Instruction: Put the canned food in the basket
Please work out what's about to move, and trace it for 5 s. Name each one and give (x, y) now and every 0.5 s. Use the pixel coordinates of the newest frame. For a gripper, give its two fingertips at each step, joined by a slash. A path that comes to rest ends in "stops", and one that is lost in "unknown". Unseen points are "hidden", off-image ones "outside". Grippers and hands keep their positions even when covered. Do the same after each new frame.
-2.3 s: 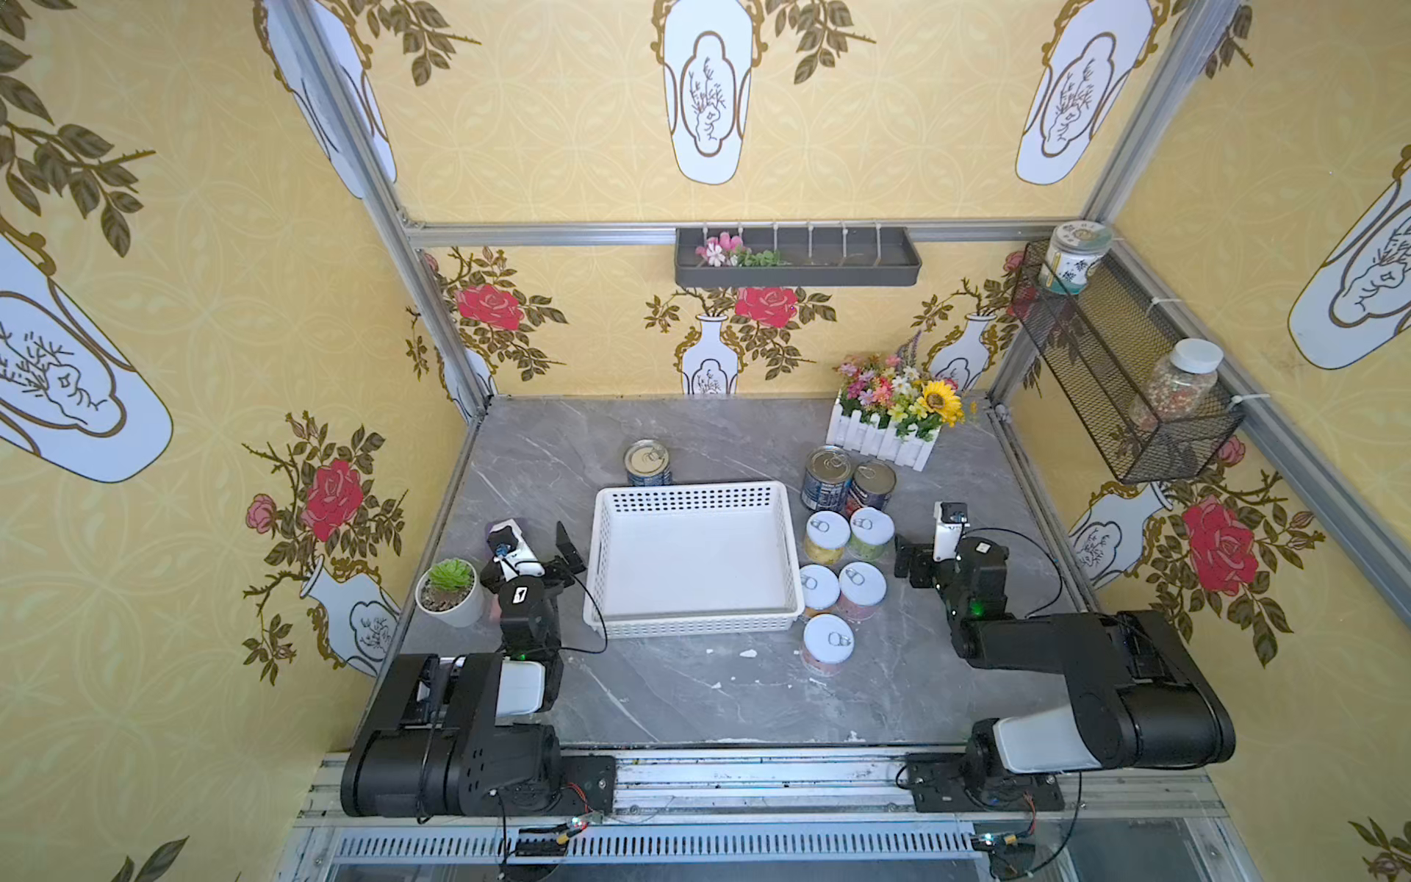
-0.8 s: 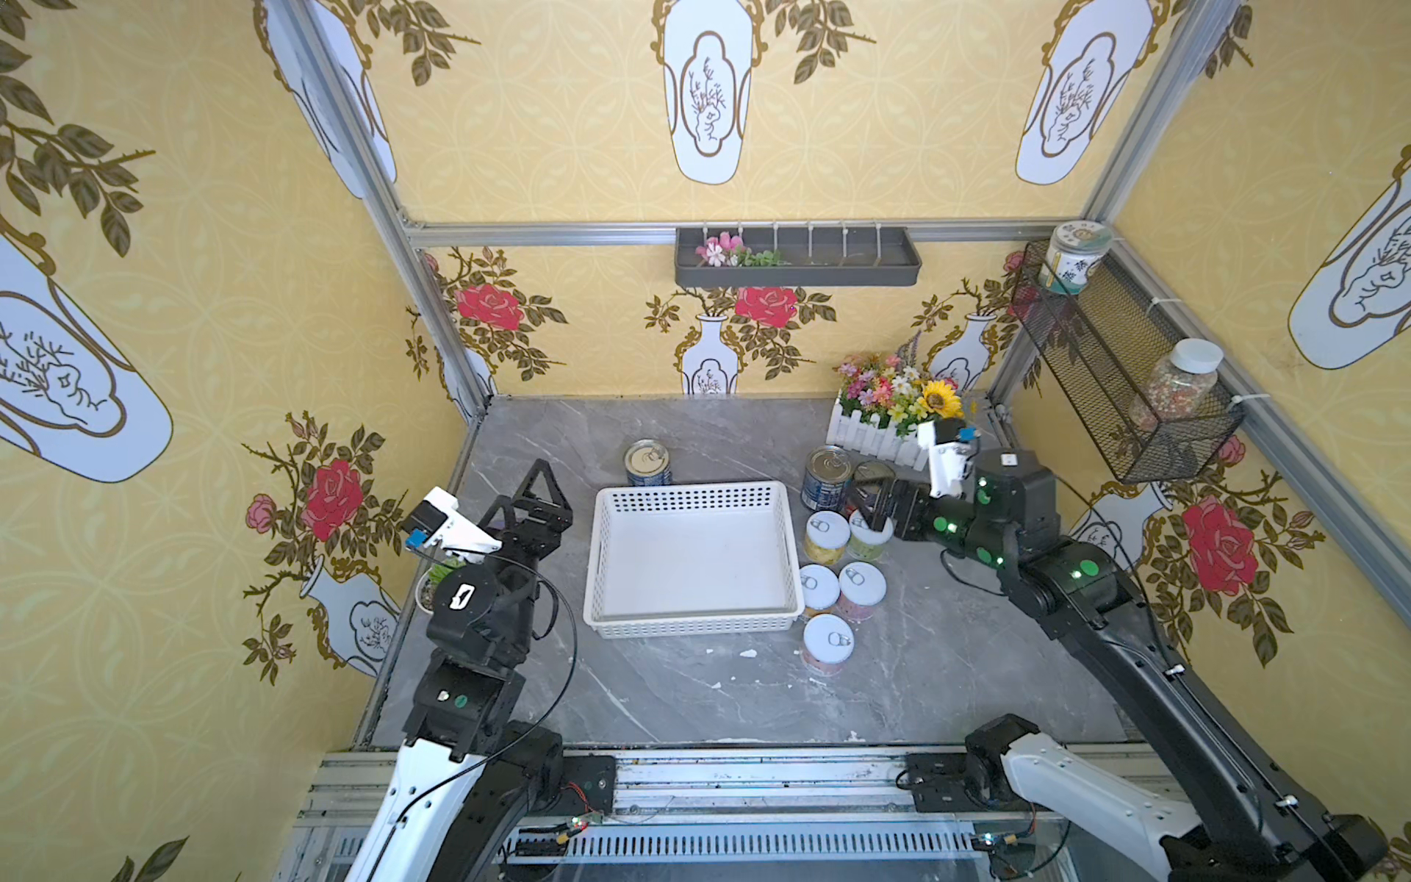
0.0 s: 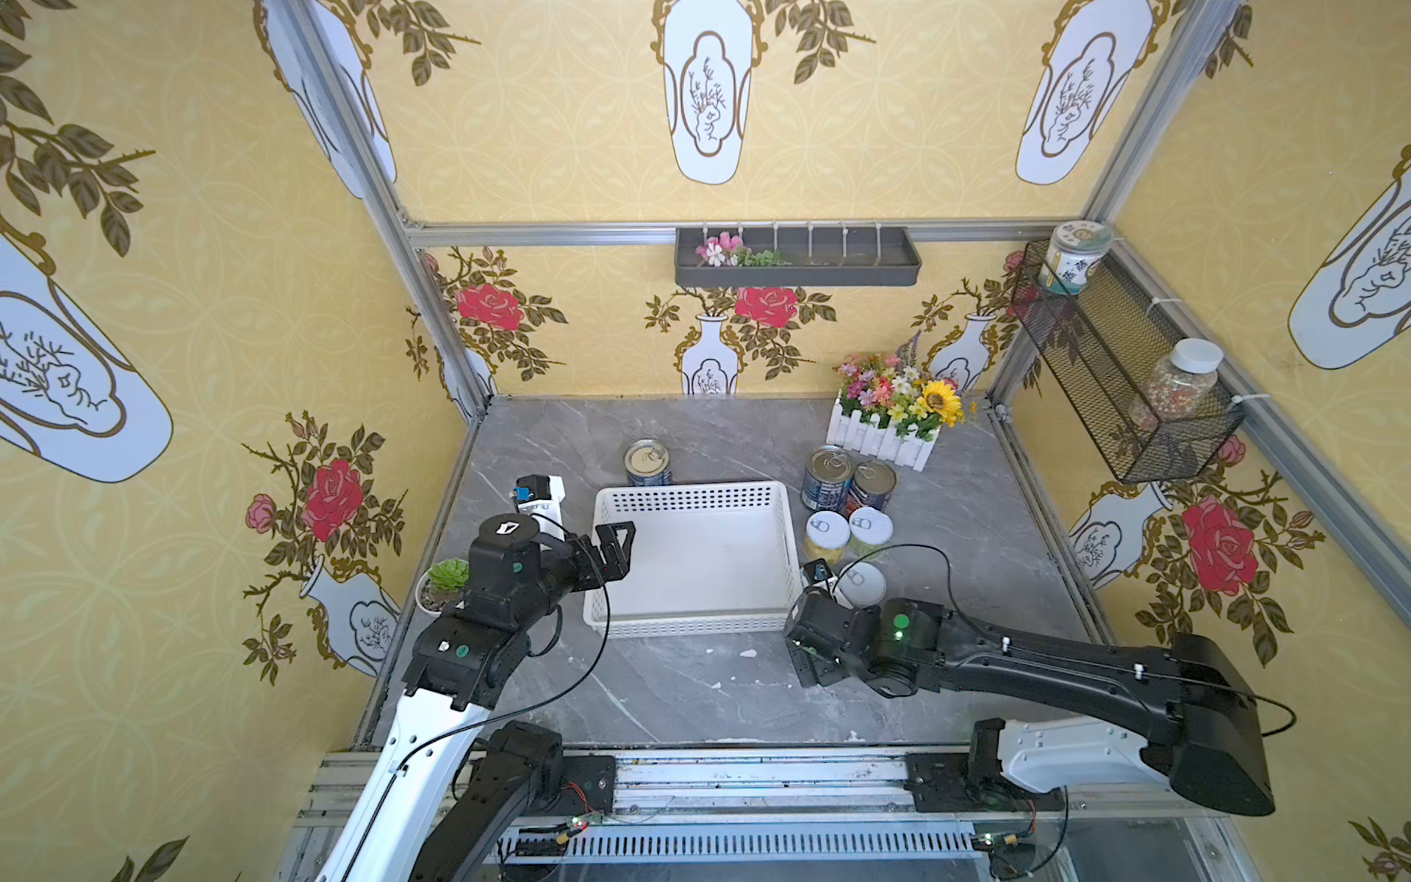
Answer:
small pink can: (827, 646) (827, 646) (827, 646) (819, 648) (781, 625) (701, 560) (696, 538) (734, 534) (750, 527) stops
left gripper: (633, 525)/(600, 527) (633, 525)/(600, 527) (633, 525)/(600, 527) (633, 525)/(600, 527) (633, 525)/(600, 527) (615, 518)/(582, 525) stops
right gripper: (802, 681)/(807, 633) (809, 673)/(840, 633) (805, 666)/(844, 633) (797, 670)/(837, 633) (759, 647)/(797, 610) (677, 576)/(724, 549) (672, 551)/(720, 530) (710, 545)/(758, 525) (723, 531)/(774, 518) (723, 530)/(779, 515) (720, 518)/(777, 502)

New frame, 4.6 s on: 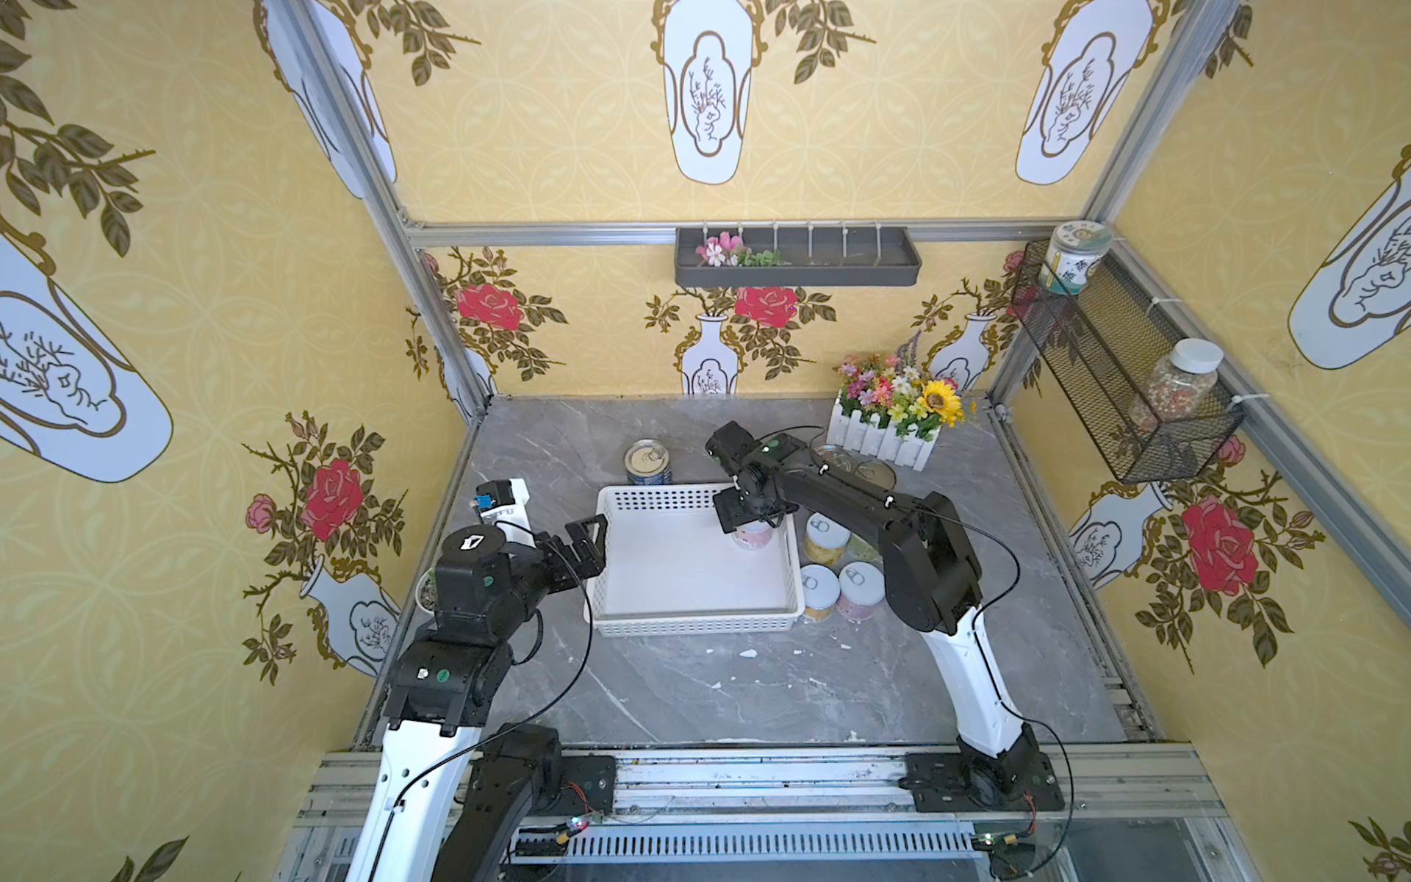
large blue can: (648, 467) (648, 467) (648, 467) (648, 467) (648, 467) (648, 467) (648, 467) (644, 467) (640, 454) (697, 518) (722, 560)
left gripper: (604, 516)/(571, 525) (604, 516)/(571, 525) (626, 490)/(595, 481) (655, 431)/(644, 403) (671, 437)/(627, 437) (676, 450)/(622, 455) (679, 456)/(620, 460) (673, 456)/(618, 459) (669, 437)/(614, 441) (730, 509)/(668, 505) (753, 549)/(692, 545)
right gripper: (723, 529)/(780, 514) (719, 514)/(776, 498) (772, 578)/(796, 547) (797, 613)/(825, 603) (800, 614)/(829, 609) (793, 615)/(821, 610) (790, 617)/(818, 613) (787, 617)/(816, 613) (787, 615)/(816, 611) (802, 609)/(831, 606) (857, 600)/(855, 549)

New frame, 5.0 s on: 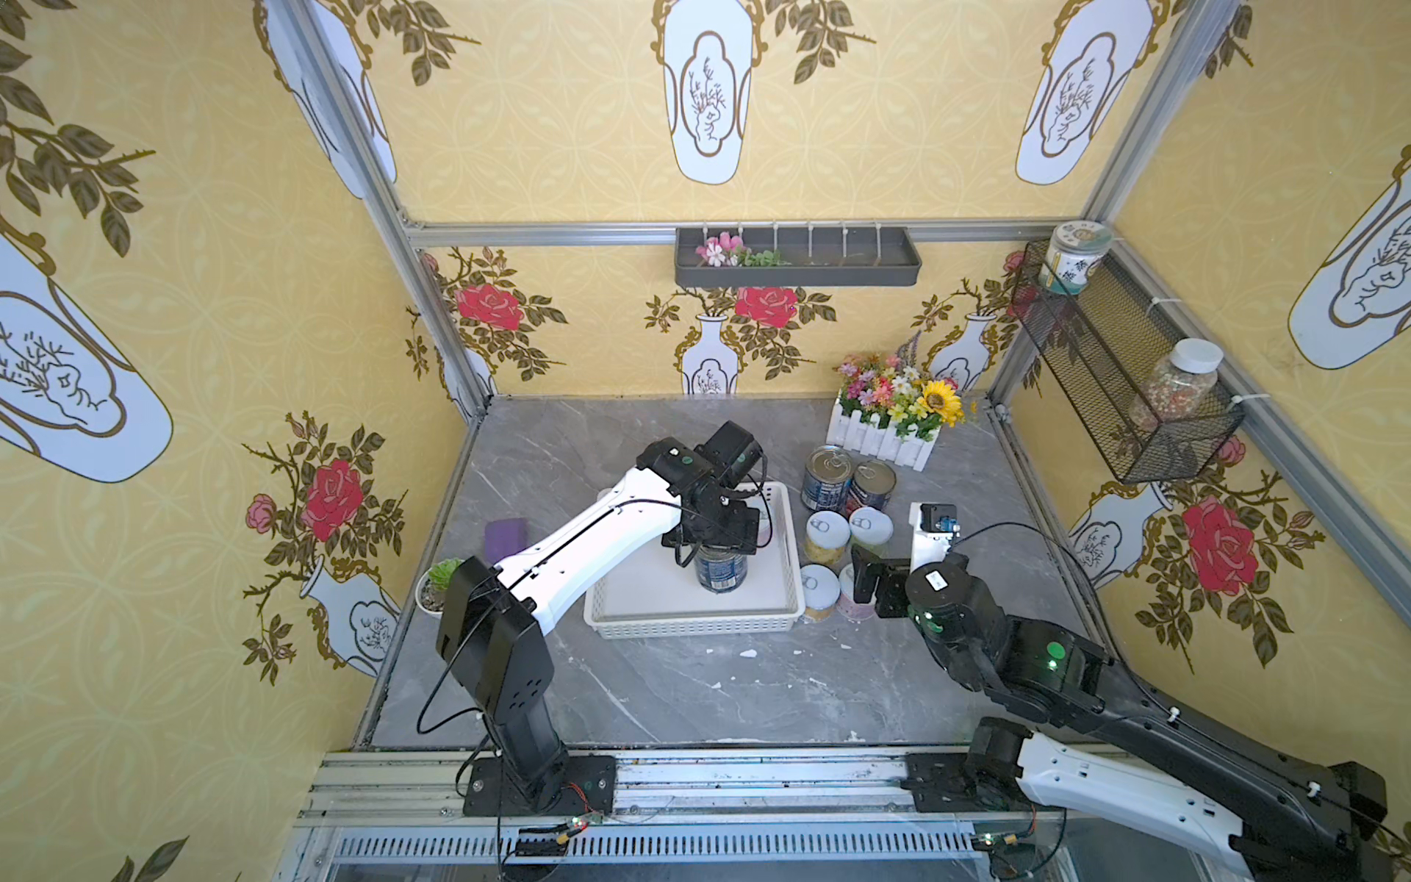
large blue can: (721, 560) (741, 564) (752, 560) (755, 557) stops
left gripper: (752, 549)/(690, 545) (774, 555)/(712, 550) (785, 551)/(723, 547) (779, 551)/(740, 532) (774, 551)/(756, 517) (745, 560)/(745, 512) (652, 609)/(651, 559) (640, 592)/(635, 544) stops
right gripper: (858, 600)/(855, 549) (848, 600)/(848, 551) (847, 600)/(849, 551) (862, 585)/(865, 539) (877, 570)/(880, 528) (889, 556)/(895, 516) (840, 575)/(858, 540) (834, 588)/(877, 577) stops

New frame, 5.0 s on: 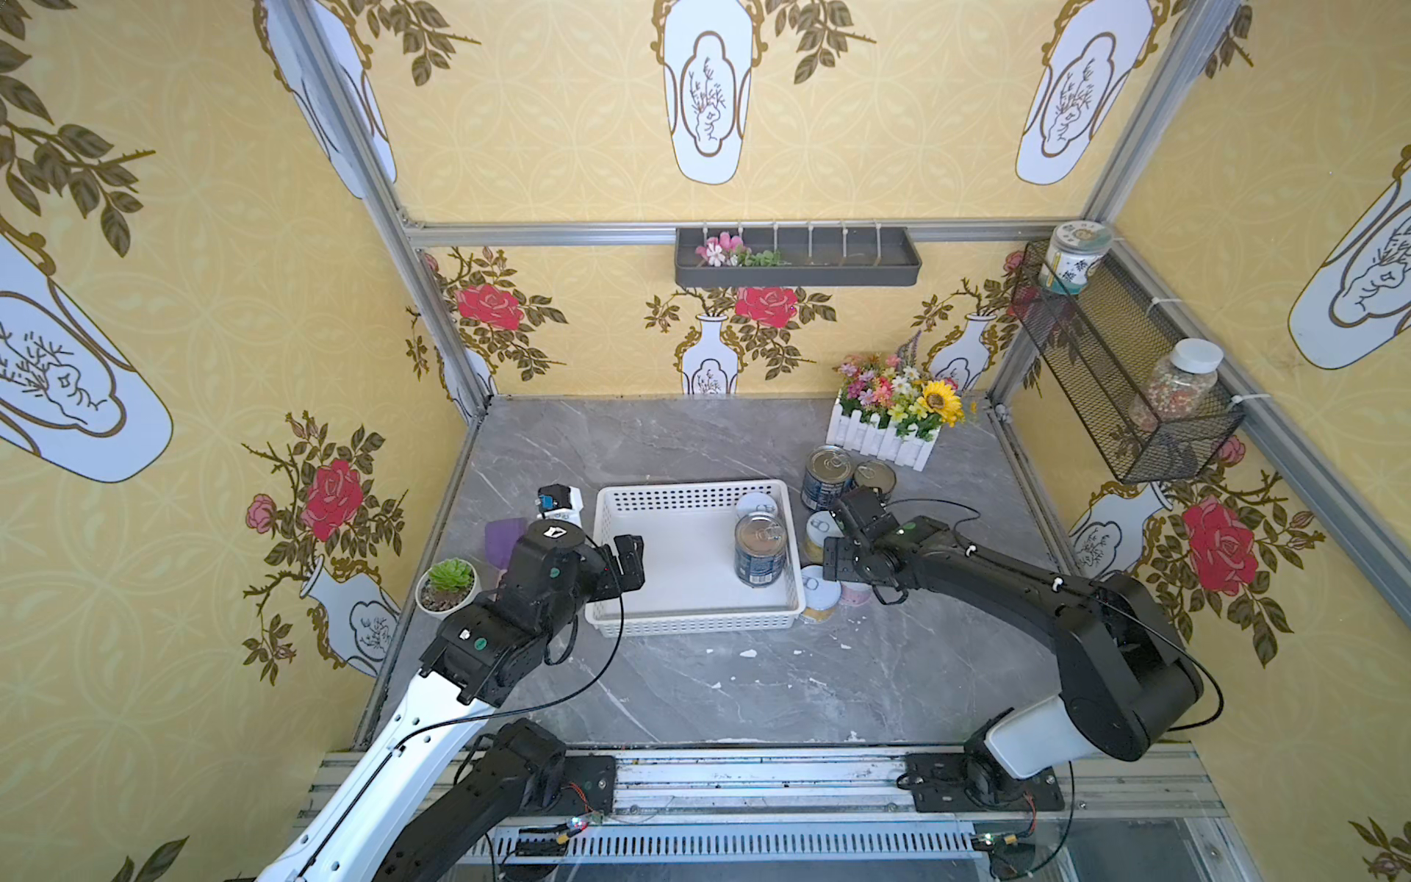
small pink can: (858, 582) (860, 580) (862, 580) (840, 586) (768, 592) stops
right gripper: (829, 580)/(882, 580) (833, 582)/(884, 578) (838, 582)/(886, 576) (816, 598)/(864, 576) (746, 611)/(788, 579) (735, 601)/(781, 574) (741, 607)/(785, 578) (738, 608)/(787, 580) (731, 607)/(791, 580) (746, 612)/(790, 584) (813, 619)/(841, 614)

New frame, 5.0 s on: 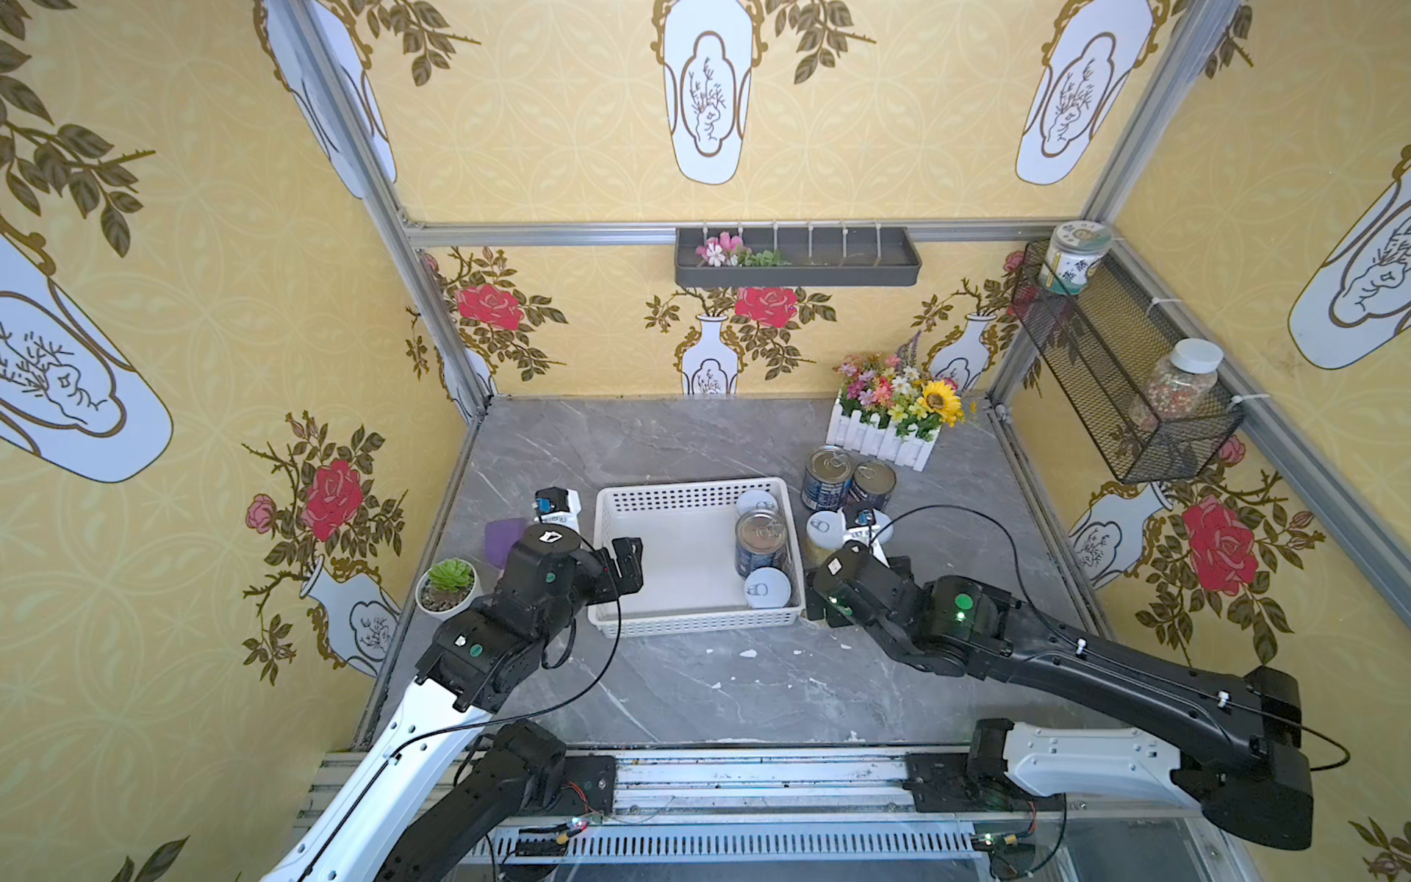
small orange can: (818, 598) (818, 598) (820, 601) (819, 597) (825, 586) (825, 585) (825, 588) (811, 584) (761, 564) (692, 525) (697, 507)
right gripper: (811, 617)/(840, 615) (831, 639)/(851, 602) (812, 635)/(842, 593) (800, 623)/(841, 582) (807, 610)/(844, 571) (806, 609)/(844, 570) (805, 609)/(844, 572) (790, 604)/(831, 569) (740, 583)/(782, 550) (670, 542)/(717, 514) (672, 518)/(721, 496)

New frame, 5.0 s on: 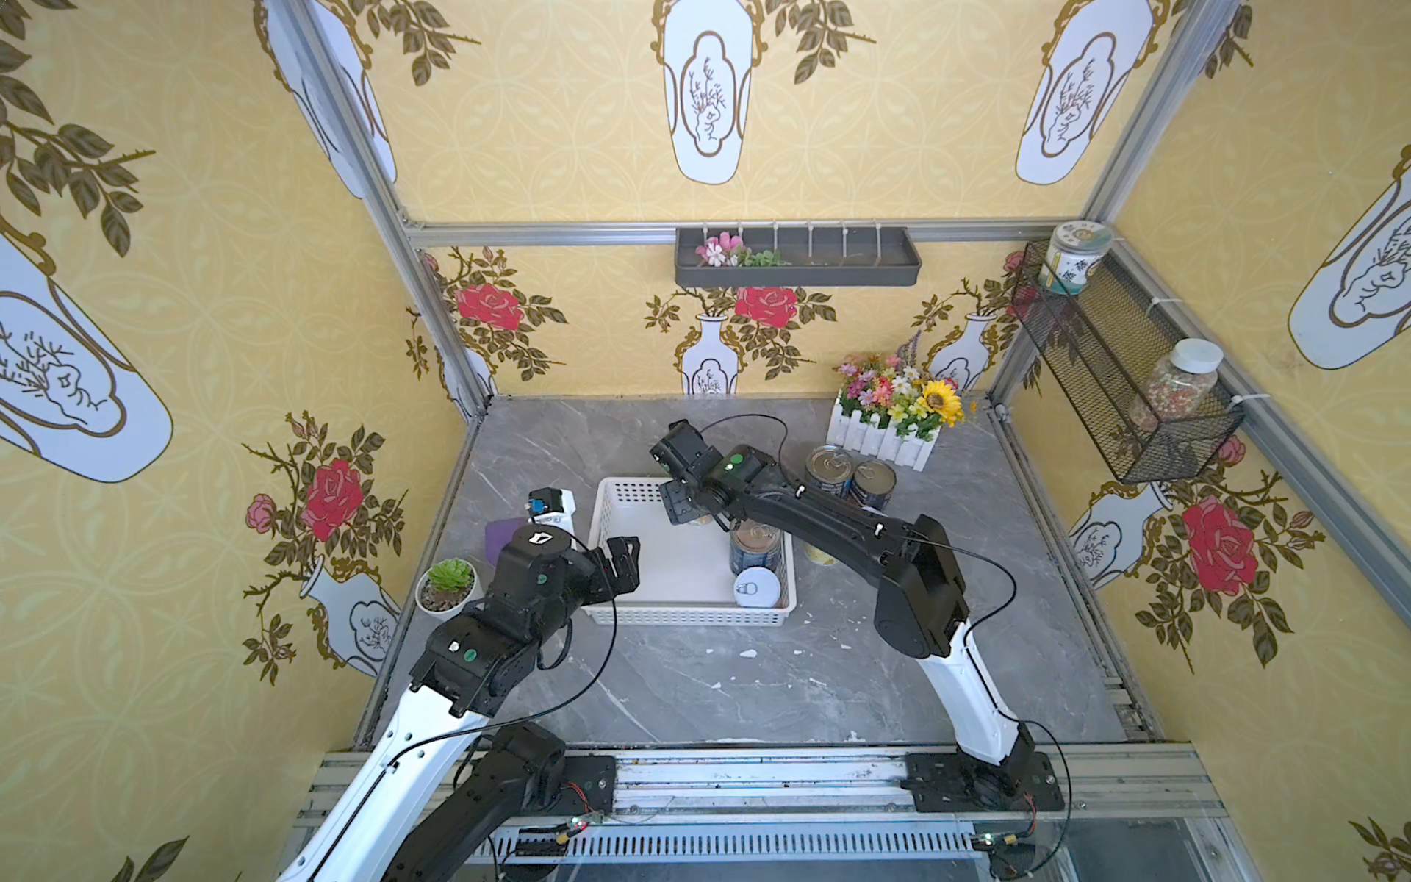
right gripper: (672, 518)/(721, 496) (683, 524)/(730, 500) (686, 525)/(734, 502) (682, 523)/(738, 501) (685, 519)/(739, 497) (724, 538)/(760, 523) (836, 542)/(866, 542) (849, 533)/(891, 540) (836, 524)/(891, 537) (839, 530)/(893, 542) (842, 536)/(895, 547)

